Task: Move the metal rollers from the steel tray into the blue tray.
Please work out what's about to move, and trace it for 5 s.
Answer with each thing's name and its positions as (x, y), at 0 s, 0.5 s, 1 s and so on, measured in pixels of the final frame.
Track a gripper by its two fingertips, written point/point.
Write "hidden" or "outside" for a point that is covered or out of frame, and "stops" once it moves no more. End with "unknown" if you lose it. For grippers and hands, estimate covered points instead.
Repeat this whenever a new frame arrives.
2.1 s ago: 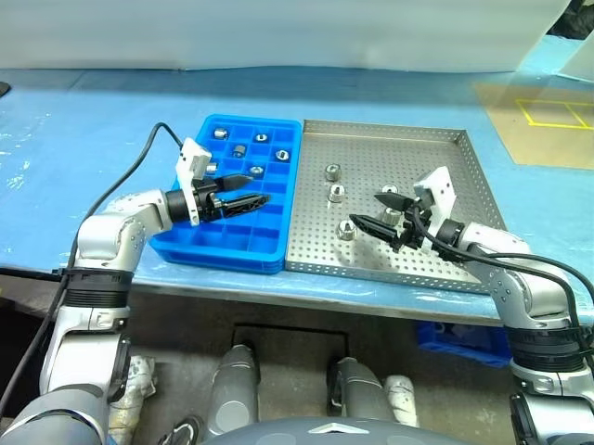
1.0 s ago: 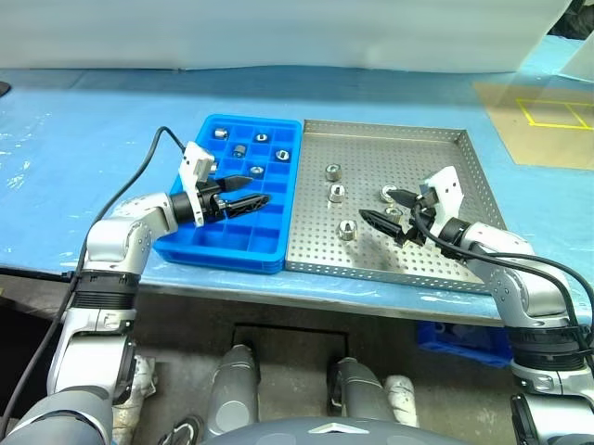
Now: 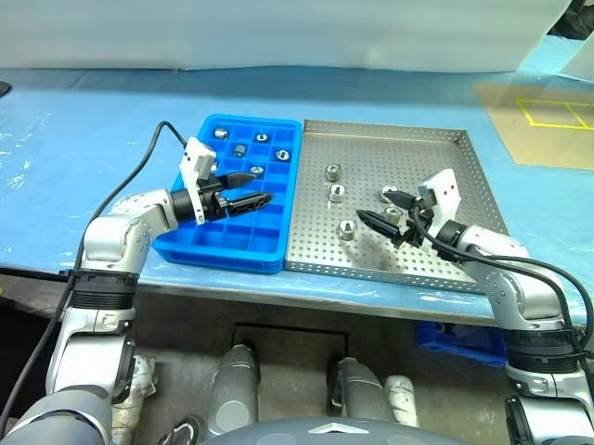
metal roller: (347, 230) (347, 230) (347, 230) (347, 230) (347, 230) (347, 230) (347, 230) (348, 230) (345, 224) (323, 204) (296, 197)
left gripper: (257, 176)/(274, 196) (257, 176)/(275, 196) (256, 175)/(273, 195) (254, 173)/(272, 192) (252, 169)/(271, 188) (255, 173)/(273, 191) (256, 175)/(274, 193) (257, 177)/(275, 196) (254, 178)/(272, 196) (241, 182)/(260, 200) (235, 182)/(253, 202)
right gripper: (355, 211)/(382, 193) (354, 210)/(381, 192) (351, 207)/(379, 188) (351, 210)/(379, 189) (357, 229)/(382, 209) (345, 236)/(365, 214) (333, 241)/(352, 219) (331, 237)/(349, 219) (331, 229)/(345, 216) (309, 210)/(325, 196) (284, 204)/(300, 188)

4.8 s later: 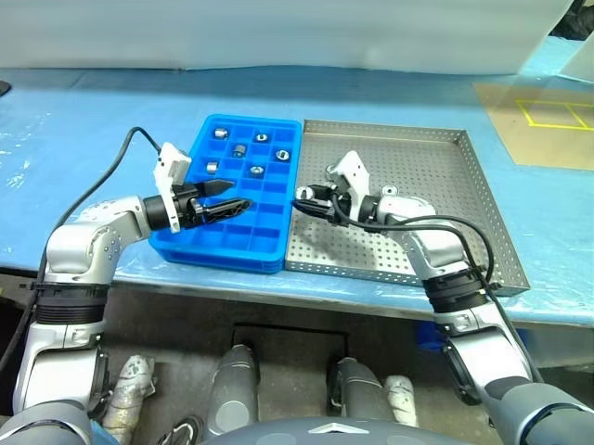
metal roller: (304, 196) (284, 198) (267, 198) (266, 202) (267, 207) (266, 207) (264, 204) (262, 201) (261, 191) (265, 187) (268, 187)
left gripper: (235, 183)/(252, 202) (235, 181)/(254, 201) (238, 181)/(258, 200) (237, 189)/(255, 209) (236, 197)/(254, 218) stops
right gripper: (291, 203)/(308, 186) (272, 206)/(287, 190) (256, 207)/(270, 191) (255, 211)/(269, 194) (255, 215)/(271, 199) (254, 215)/(269, 198) (253, 213)/(268, 196) (252, 210)/(266, 194) (250, 200)/(264, 183) (254, 195)/(269, 180) (264, 186)/(280, 168)

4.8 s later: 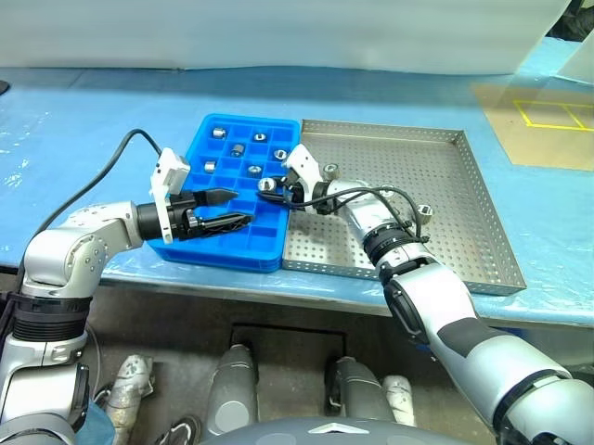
metal roller: (267, 185) (270, 189) (273, 193) (270, 194) (270, 195) stops
metal roller: hidden hidden (390, 216) (386, 216) (384, 217) (381, 217) (379, 218) (380, 217) (370, 212) (328, 198) (294, 202)
left gripper: (239, 194)/(254, 217) (242, 194)/(258, 217) (246, 194)/(262, 217) (250, 197)/(266, 219) (255, 199)/(270, 222) (257, 199)/(271, 222) (257, 199)/(271, 223) (259, 200)/(272, 224) (259, 201)/(273, 225) (248, 202)/(261, 226) (241, 204)/(253, 229)
right gripper: (256, 194)/(271, 179) (277, 173)/(294, 151) (297, 153)/(317, 123) (348, 177)/(375, 154) (375, 209)/(403, 189) (361, 226)/(389, 210) (355, 226)/(384, 212) (361, 218)/(383, 209) (353, 212)/(373, 202) (310, 203)/(328, 188) (275, 211)/(290, 192)

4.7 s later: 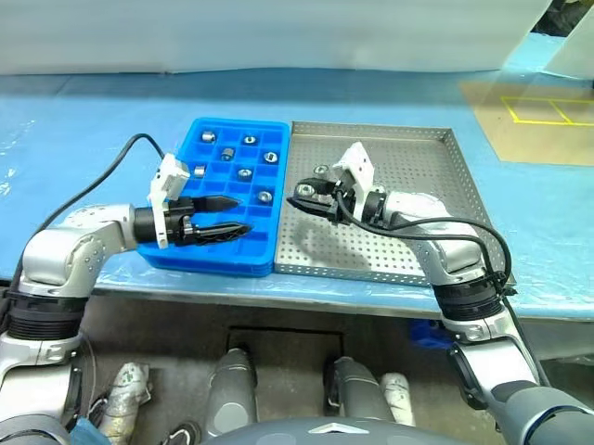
metal roller: (305, 191) (287, 210) (268, 228) (257, 240) (258, 243) (258, 246) (256, 247) stops
left gripper: (240, 202)/(252, 227) (241, 205)/(253, 231) (241, 208)/(254, 235) (242, 209)/(255, 237) (245, 208)/(258, 236) (249, 207)/(263, 234) (260, 206)/(272, 232) (262, 206)/(274, 233) (268, 206)/(279, 231) stops
right gripper: (286, 199)/(302, 181) (268, 219)/(282, 199) (251, 238)/(263, 218) (243, 247)/(254, 226) (255, 233)/(269, 210) (281, 197)/(300, 176) (366, 159)/(392, 150) (415, 189)/(440, 182) (401, 206)/(427, 198) (385, 209)/(412, 200) (390, 209)/(411, 201)

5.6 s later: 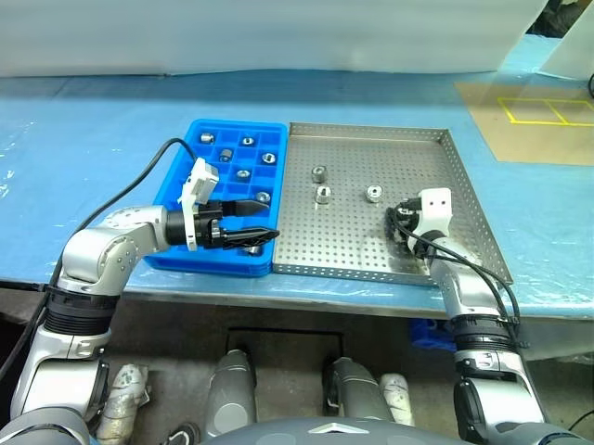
metal roller: (407, 212) (346, 154) (296, 177) (263, 191) (238, 210) (243, 214) (238, 215) (233, 217) (231, 218) (233, 219) hidden
metal roller: (323, 195) (324, 195) (326, 195) (331, 196) (335, 197) (337, 196) (330, 195) (322, 195) (320, 195) (322, 197) (327, 198)
left gripper: (269, 206)/(281, 233) (255, 199)/(267, 226) (251, 208)/(264, 236) (250, 214)/(265, 243) (250, 219)/(266, 248) (255, 209)/(269, 237) (268, 175)/(283, 201) (307, 142)/(325, 165) (310, 173)/(324, 195) (317, 188)/(331, 212) (326, 190)/(342, 215)
right gripper: (388, 209)/(408, 201) (326, 154)/(352, 146) (278, 180)/(302, 168) (246, 197)/(269, 183) (219, 210)/(242, 193) (238, 194)/(262, 175) (306, 145)/(334, 133) (349, 160)/(378, 153) (371, 230)/(389, 216) (356, 228)/(370, 202) (344, 221)/(360, 191)

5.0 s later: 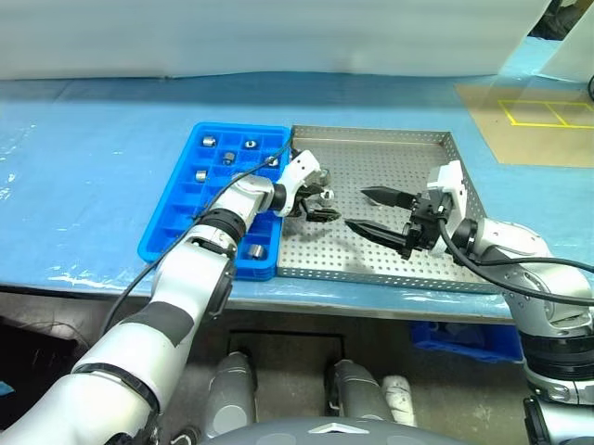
metal roller: (327, 198) hidden hidden hidden hidden (338, 194) (335, 174) (311, 169) (238, 191) (191, 239) (196, 212)
left gripper: (326, 190)/(342, 215) (330, 189)/(346, 211) (332, 190)/(346, 212) (341, 196)/(355, 218) (345, 197)/(354, 211) (337, 187)/(343, 197) (333, 171)/(338, 181) (307, 168)/(310, 180) (233, 186)/(234, 202) (188, 235)/(191, 251) (193, 210)/(199, 222)
right gripper: (344, 221)/(360, 191) (345, 219)/(364, 193) (346, 219)/(366, 194) (347, 223)/(367, 198) (348, 225)/(368, 200) (345, 229)/(366, 205) (338, 229)/(359, 205) (324, 229)/(344, 204) (304, 222)/(321, 194) (278, 219)/(294, 189) (251, 205)/(269, 172)

